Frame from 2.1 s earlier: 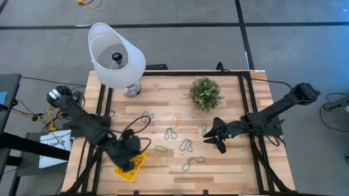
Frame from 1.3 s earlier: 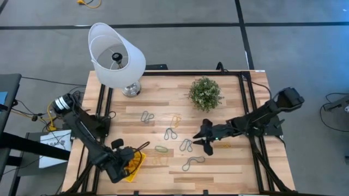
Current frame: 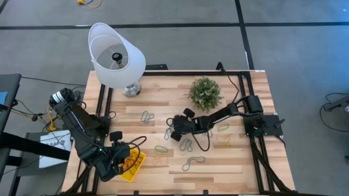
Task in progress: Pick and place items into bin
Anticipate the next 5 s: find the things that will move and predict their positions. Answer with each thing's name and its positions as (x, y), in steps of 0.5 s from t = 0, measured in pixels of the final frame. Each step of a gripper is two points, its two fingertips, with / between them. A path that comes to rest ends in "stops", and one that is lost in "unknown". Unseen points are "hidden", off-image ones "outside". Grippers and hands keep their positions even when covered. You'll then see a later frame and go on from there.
robot's right gripper: (173, 123)/(175, 120) (174, 123)/(174, 122) (162, 133)/(162, 133) (173, 128)/(174, 127) (174, 121)/(175, 115) (175, 121)/(177, 116) (175, 122)/(177, 116) (174, 123)/(177, 117) (170, 125)/(172, 120) stops

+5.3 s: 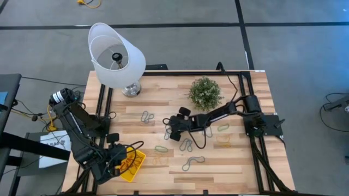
robot's left gripper: (126, 152)/(126, 157) (126, 152)/(126, 157) (127, 151)/(127, 156) (127, 151)/(127, 156) (127, 151)/(127, 156) (127, 151)/(127, 156) (127, 151)/(127, 156) (127, 151)/(127, 156) (125, 141)/(126, 146) (124, 131)/(125, 135) (124, 131)/(125, 136)
robot's right gripper: (171, 126)/(173, 120) (175, 125)/(175, 123) (160, 133)/(160, 133) (181, 123)/(181, 120) (179, 128)/(178, 121) (177, 125)/(177, 119) (176, 125)/(176, 125) (164, 129)/(164, 129) (151, 146)/(151, 146) (133, 158)/(133, 158) (131, 161)/(131, 160)

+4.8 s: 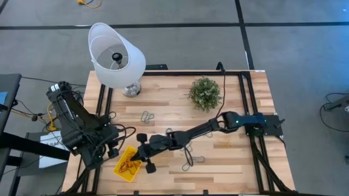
robot's left gripper: (124, 131)/(125, 136) (124, 131)/(125, 136) (127, 130)/(128, 135) (143, 136)/(144, 141) (159, 146)/(159, 151) (160, 158)/(158, 162) (161, 156)/(160, 160) (162, 160)/(160, 164) (164, 163)/(161, 167) (164, 162)/(162, 165) (162, 164)/(162, 164)
robot's right gripper: (130, 161)/(130, 161) (131, 160)/(130, 155) (160, 152)/(159, 148) (189, 132)/(188, 130) (211, 110)/(211, 108) (212, 120)/(212, 118) (211, 123)/(211, 121) stops

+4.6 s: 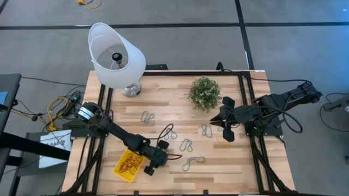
robot's left gripper: (165, 161)/(163, 165) (162, 164)/(162, 164) (146, 158)/(146, 158) (131, 159)/(131, 159) (132, 157)/(132, 158) (128, 147)/(128, 151) (124, 125)/(125, 129) stops
robot's right gripper: (210, 123)/(210, 121) (210, 123)/(210, 121) (210, 123)/(210, 121) (209, 124)/(209, 122) (207, 134)/(207, 132) (214, 135)/(213, 133) (220, 141)/(220, 139) (224, 146)/(224, 145) (223, 144)/(224, 143) (223, 142)/(224, 141) (222, 141)/(223, 139)

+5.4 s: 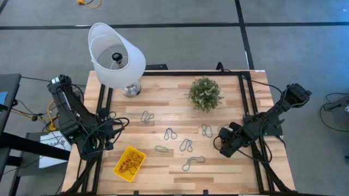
yellow rubber band: hidden (204, 145) (159, 151) (129, 162) stops
robot's left gripper: (124, 124)/(125, 128) (124, 124)/(125, 128) (126, 122)/(127, 126) (126, 123)/(126, 127) (126, 123)/(126, 127) (125, 123)/(126, 127) (123, 116)/(124, 119) (134, 119)/(136, 122) (146, 120)/(147, 123) (150, 120)/(150, 123) (147, 113)/(148, 116)
robot's right gripper: (222, 140)/(223, 139) (202, 143)/(202, 143) (160, 149)/(160, 149) (131, 160)/(131, 160) (131, 160)/(131, 156) (150, 148)/(149, 143) (193, 122)/(192, 116) (217, 105)/(219, 100) (217, 113)/(218, 109) (212, 117)/(214, 113) (212, 117)/(213, 113)

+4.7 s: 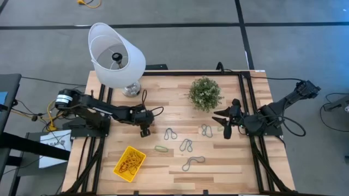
robot's left gripper: (149, 120)/(150, 123) (147, 113)/(148, 116) (147, 117)/(148, 119) (148, 116)/(149, 119) (149, 115)/(151, 118) (149, 116)/(150, 119) (149, 115)/(150, 118) (151, 121)/(151, 121) (131, 143)/(131, 143) (131, 158)/(131, 158) (129, 158)/(129, 160)

